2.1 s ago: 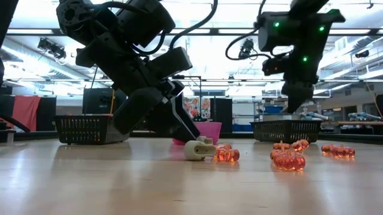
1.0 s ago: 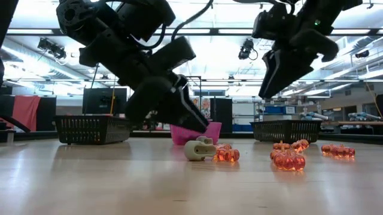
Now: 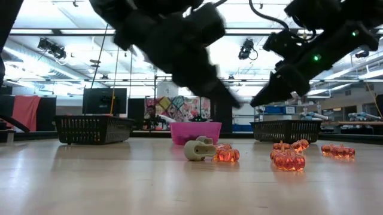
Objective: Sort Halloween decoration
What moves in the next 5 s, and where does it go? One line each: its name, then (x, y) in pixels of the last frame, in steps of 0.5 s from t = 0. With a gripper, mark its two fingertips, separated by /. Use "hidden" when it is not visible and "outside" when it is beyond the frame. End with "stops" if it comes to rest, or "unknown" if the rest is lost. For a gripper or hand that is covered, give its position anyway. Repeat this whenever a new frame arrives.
robot's left gripper: (242, 104)/(242, 100) (278, 121)/(284, 122) (278, 144)/(286, 149) (282, 147)/(286, 149) (287, 144)/(288, 144) (287, 138)/(288, 138) (295, 144)/(300, 146) (289, 158)/(291, 159) (270, 140)/(270, 141) (205, 118)/(203, 116) (116, 105)/(112, 103)
robot's right gripper: (251, 104)/(253, 101) (251, 82)/(253, 80) (253, 74)/(255, 74) (253, 74)/(255, 73) (254, 75)/(255, 74) (255, 74)/(256, 73) (254, 73)/(256, 72) (254, 73)/(256, 72) (255, 72)/(257, 71) (261, 66)/(263, 64) (261, 68)/(263, 66)

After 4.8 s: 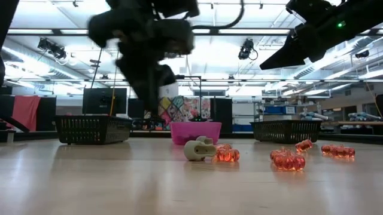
robot's left gripper: (146, 111)/(143, 109) (104, 97)/(100, 97) (90, 132)/(86, 134) (100, 118)/(93, 122) (178, 83)/(173, 92) (213, 91)/(205, 89) (236, 114)/(230, 109) (221, 135)/(221, 138) (203, 142)/(205, 151) (199, 152)/(201, 161) (201, 155)/(202, 159)
robot's right gripper: (261, 68)/(263, 66) (261, 68)/(263, 66) (261, 67)/(263, 66) (260, 67)/(262, 66) (261, 67)/(263, 66) (261, 68)/(263, 67) (260, 71)/(263, 69) (264, 78)/(264, 74) (268, 78)/(267, 75) (269, 77)/(267, 74) (271, 76)/(269, 73)

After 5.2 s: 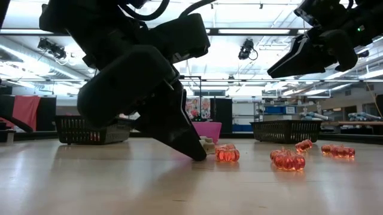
orange translucent pumpkin: (303, 145) (303, 145) (303, 145) (303, 145) (303, 145) (303, 145) (303, 145) (303, 145) (303, 145) (303, 144) (292, 137)
robot's left gripper: (202, 154)/(203, 157) (227, 130)/(229, 133) (255, 117)/(259, 119) (268, 101)/(272, 101) (284, 103)/(288, 103) (282, 110)/(291, 110) (308, 101)/(317, 104) (317, 125)/(328, 126) (308, 149)/(318, 153) (305, 154)/(308, 155) (296, 144)/(299, 145)
robot's right gripper: (271, 76)/(269, 73) (270, 61)/(270, 59) (274, 36)/(274, 37) (274, 28)/(275, 29) (275, 27)/(276, 28) (275, 27)/(276, 28) (285, 16)/(286, 18) (287, 14)/(287, 16) (287, 14)/(287, 17) (287, 15)/(287, 17) (288, 18)/(288, 20)

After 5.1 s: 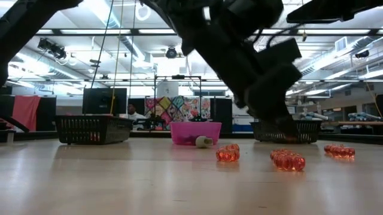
orange translucent pumpkin: (290, 136) (298, 142) (299, 142) (299, 142) (300, 142) (301, 143) (290, 143) (278, 143) (268, 143) stops
robot's left gripper: (293, 133)/(296, 134) (274, 98)/(276, 99) (291, 104)/(294, 104) (305, 117)/(311, 117) (298, 129)/(313, 130) (300, 141)/(315, 145) (303, 148)/(317, 151) (307, 160)/(310, 161) (300, 147)/(301, 148) (300, 147)/(300, 147) (298, 122)/(298, 122)
robot's right gripper: (288, 18)/(288, 20) (288, 19)/(288, 21) (289, 41)/(288, 43) stops

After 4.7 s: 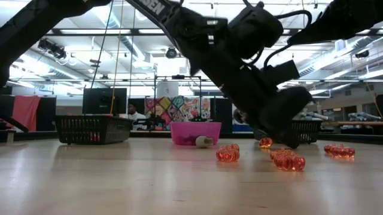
orange translucent pumpkin: (266, 143) (266, 143) hidden hidden hidden hidden hidden (273, 135) (254, 106) (210, 76) (164, 72)
robot's left gripper: (299, 146)/(299, 146) (290, 127)/(290, 127) (267, 137)/(276, 142) (271, 148)/(278, 152) (274, 153)/(277, 155) (273, 155)/(275, 157) (274, 156)/(275, 156) (272, 141)/(273, 141) (262, 111)/(262, 111) (197, 80)/(198, 80) (151, 74)/(151, 75)
robot's right gripper: (289, 43)/(288, 43) (290, 44)/(289, 45) (291, 47)/(290, 48) (291, 47)/(290, 48) (291, 48)/(290, 49) (292, 49)/(291, 50) (292, 50)/(291, 51) (293, 53)/(292, 53) stops

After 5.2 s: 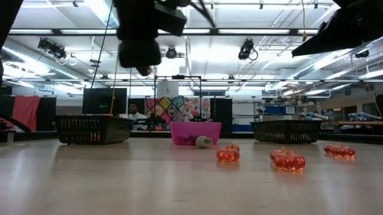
robot's left gripper: (144, 75)/(144, 75) (100, 105)/(100, 106) (101, 107)/(100, 112) (107, 94)/(106, 105) (175, 70)/(178, 80) (235, 96)/(234, 100) (220, 135)/(220, 140) (215, 134)/(217, 140) (204, 141)/(206, 146) (202, 145)/(204, 149) (206, 145)/(207, 147)

